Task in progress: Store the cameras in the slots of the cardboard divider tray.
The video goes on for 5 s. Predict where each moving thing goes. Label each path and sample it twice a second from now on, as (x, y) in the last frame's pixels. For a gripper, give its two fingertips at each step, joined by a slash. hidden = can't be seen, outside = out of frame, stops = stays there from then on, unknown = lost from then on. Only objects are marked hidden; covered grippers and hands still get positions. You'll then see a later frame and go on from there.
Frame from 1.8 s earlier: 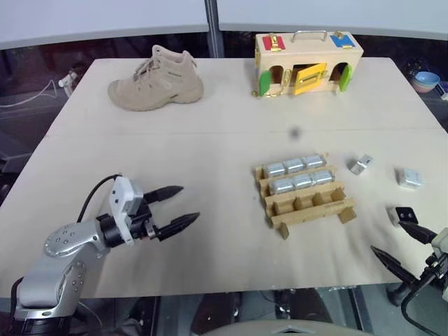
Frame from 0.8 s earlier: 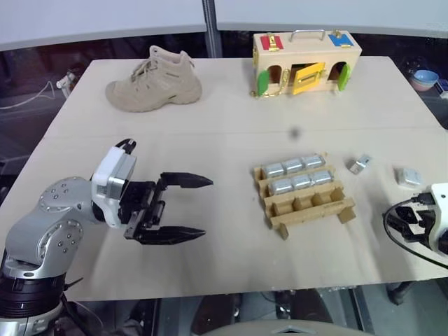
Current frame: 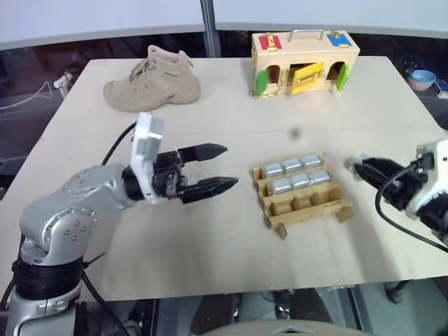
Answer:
small silver camera with black face: (370, 168) (317, 173) (287, 173) (283, 168) (286, 178) (292, 198) (289, 198) (288, 201) (291, 202) (284, 200) (283, 200)
left gripper: (228, 148)/(239, 180) (253, 151)/(260, 162) (276, 162)/(280, 165) (285, 166)/(288, 169) (289, 177)/(290, 182) (295, 196)/(295, 204) (292, 196)/(290, 204) (290, 201)/(286, 209) (294, 202)/(289, 210) (285, 169)/(293, 202) (263, 127)/(280, 157)
right gripper: (354, 165)/(365, 159) (302, 179)/(311, 159) (275, 186)/(279, 160) (278, 188)/(287, 152) (321, 199)/(334, 158) (379, 217)/(392, 177) (379, 216)/(395, 176) (379, 215)/(395, 176) (379, 217)/(396, 179) (379, 220)/(396, 181) (365, 188)/(391, 165)

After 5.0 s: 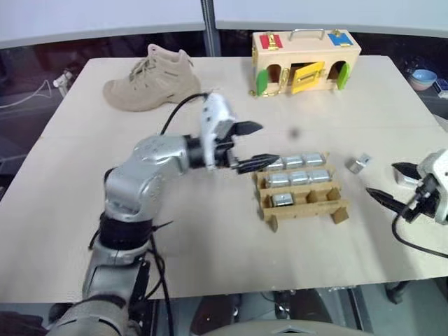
small silver camera: (410, 178) (410, 178) (412, 177) (360, 162) (301, 150) (286, 150) (303, 178) (307, 191) (302, 189) (300, 190) (302, 195)
left gripper: (263, 127)/(280, 157) (238, 150)/(246, 188) (230, 159)/(232, 202) (250, 145)/(259, 168) (272, 142)/(285, 150) (284, 148)/(288, 151) (301, 174)/(303, 182) (305, 185)/(304, 196) (300, 183)/(298, 195) (299, 183)/(297, 195) (302, 173)/(305, 191)
right gripper: (365, 188)/(391, 165) (388, 183)/(413, 172) (400, 181)/(420, 174) (352, 171)/(365, 154) (297, 164)/(305, 137) (280, 164)/(287, 136) (337, 204)/(357, 172) (359, 219)/(386, 185) (355, 218)/(384, 185) stops

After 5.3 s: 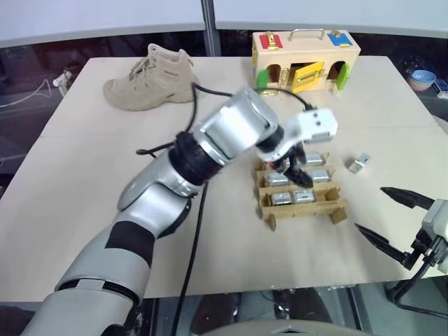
small silver camera: (358, 164) (361, 165) (363, 164) (359, 162) (354, 159) (354, 160) (363, 154) (299, 177) (322, 187) (328, 193) (328, 197)
left gripper: (305, 161)/(311, 187) (246, 148)/(255, 168) (217, 167)/(230, 199) (211, 170)/(227, 201) (212, 171)/(225, 206) (207, 169)/(218, 207) (206, 169)/(218, 206) (203, 172)/(216, 210) (197, 174)/(211, 211) stops
right gripper: (354, 223)/(380, 188) (364, 199)/(390, 167) (362, 160)/(388, 147) (348, 150)/(370, 149) (350, 156)/(364, 150) (348, 157)/(361, 150) (355, 153)/(365, 145) (300, 185)/(301, 167) (314, 194)/(321, 178) (319, 202)/(326, 184) (337, 196)/(341, 160)

